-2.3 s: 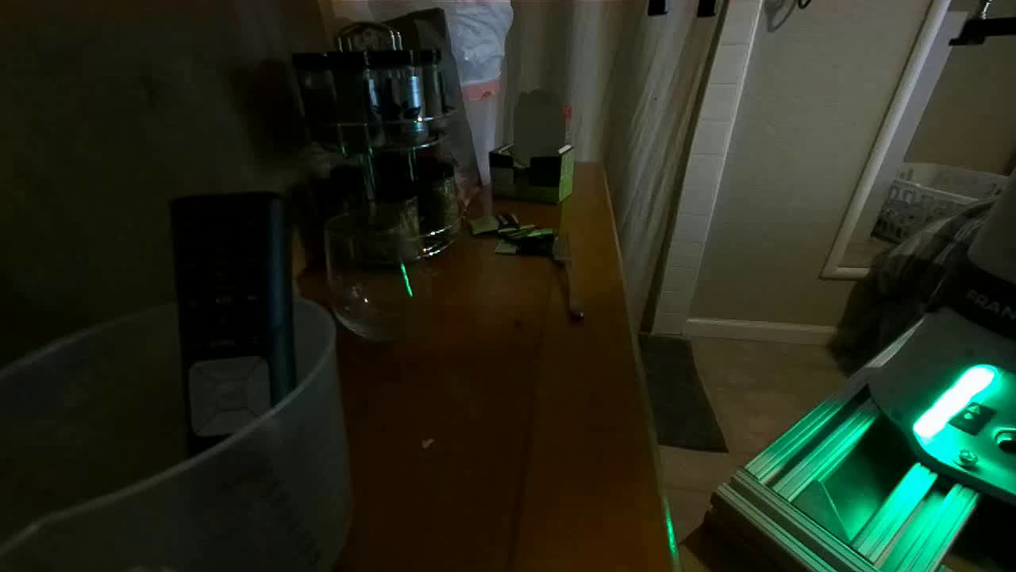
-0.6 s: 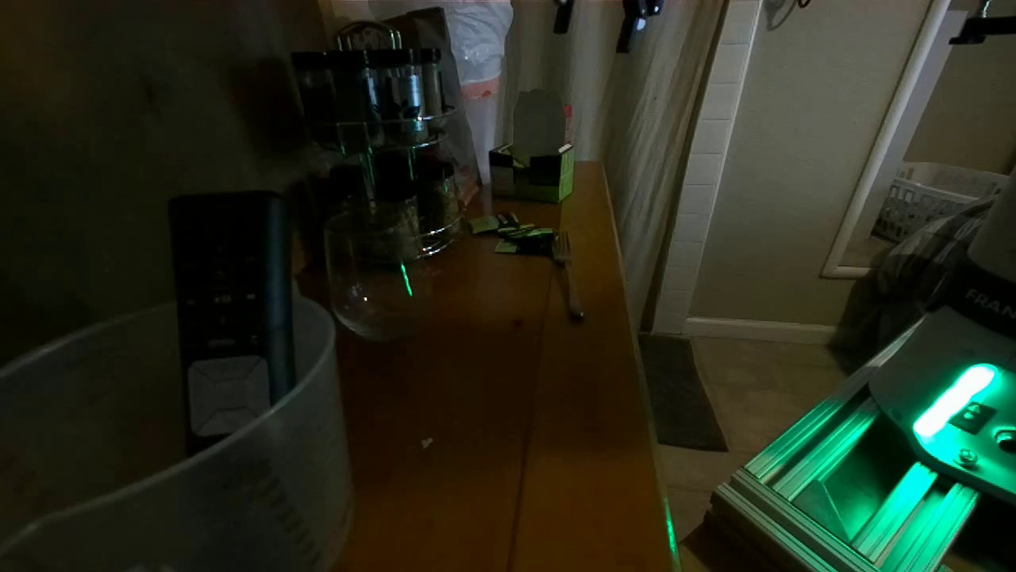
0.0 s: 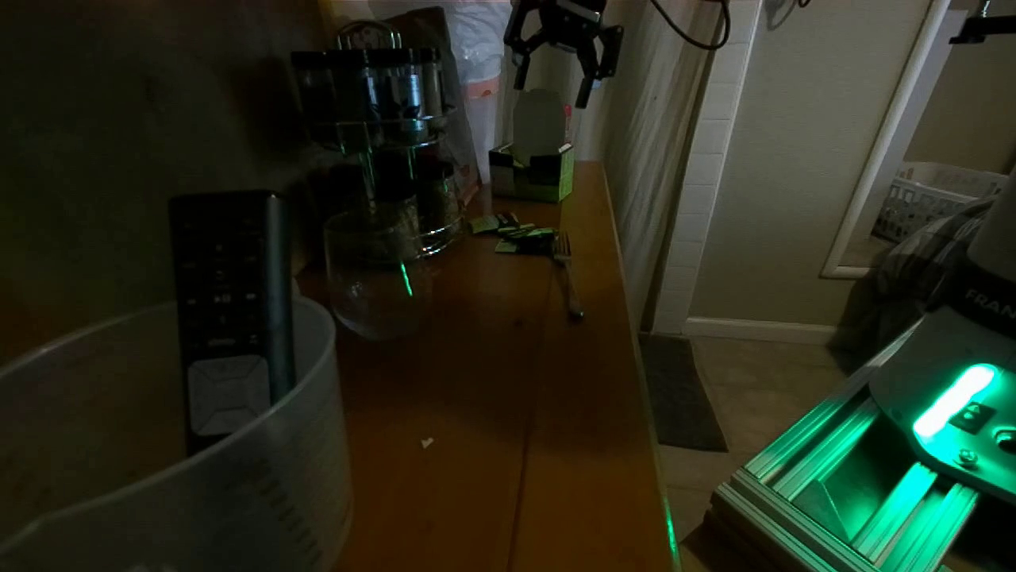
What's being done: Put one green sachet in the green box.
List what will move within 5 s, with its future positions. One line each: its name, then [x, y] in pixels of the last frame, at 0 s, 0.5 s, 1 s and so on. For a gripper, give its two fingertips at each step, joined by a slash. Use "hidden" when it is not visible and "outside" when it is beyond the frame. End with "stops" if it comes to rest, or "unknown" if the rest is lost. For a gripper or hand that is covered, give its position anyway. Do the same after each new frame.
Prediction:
gripper: [580, 108]/[523, 93] [570, 119]/[516, 104] [541, 169]/[493, 154] [527, 189]/[481, 172] [524, 210]/[485, 198] [513, 221]/[494, 215] [506, 222]/[506, 222] [508, 210]/[507, 210] [519, 203]/[512, 202] [525, 213]/[493, 211] [519, 221]/[484, 219]

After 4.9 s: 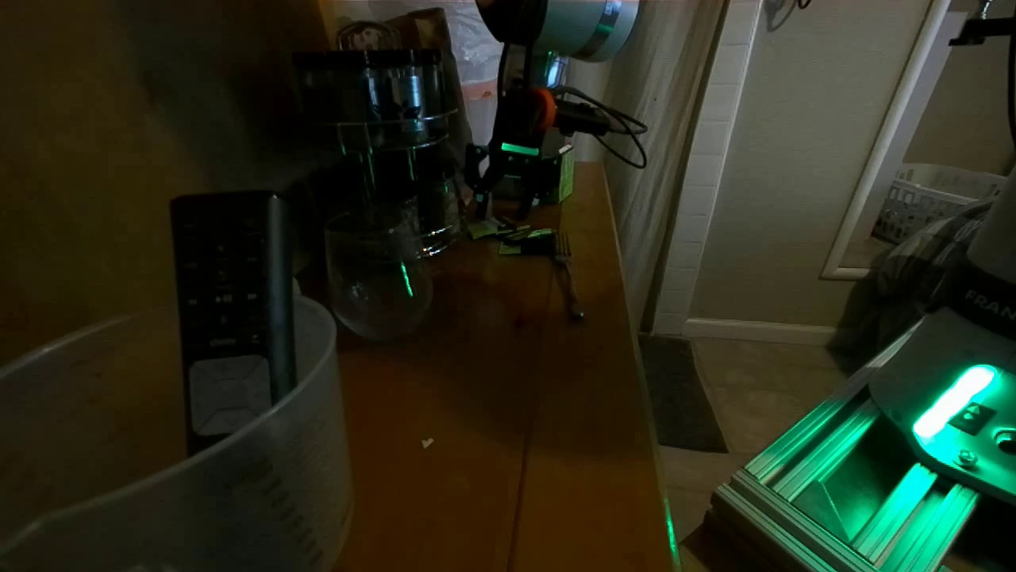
green and black sachet: [492, 227] [492, 229] [493, 229] [498, 228] [506, 227] [506, 227] [506, 228] [501, 228] [496, 217] [502, 187] [514, 147]
gripper: [521, 220]/[483, 218] [506, 224]/[493, 223] [498, 222]/[498, 222] [517, 222]/[494, 223] [536, 215]/[487, 217] [542, 217]/[488, 214] [531, 222]/[493, 219] [514, 222]/[503, 221] [506, 211]/[503, 211] [517, 163]/[514, 162] [524, 150]/[521, 150]

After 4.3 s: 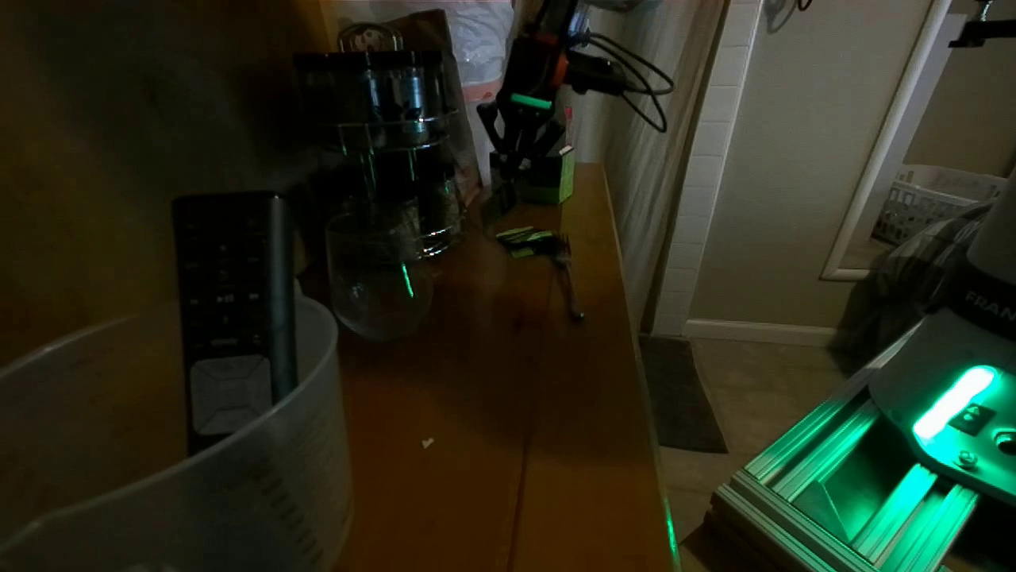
green and black sachet: [498, 200] [510, 160] [522, 121] [532, 106] [541, 108] [533, 117] [519, 121] [531, 126] [539, 141] [539, 156] [540, 157]
gripper: [507, 179]/[504, 178] [523, 146]/[520, 146] [524, 111]/[521, 111] [543, 55]/[540, 55] [545, 75]/[543, 76] [543, 87]/[529, 90] [554, 83]/[515, 92] [573, 82]/[527, 97] [581, 104]/[535, 121] [576, 134]/[528, 148] [541, 120]/[487, 126]

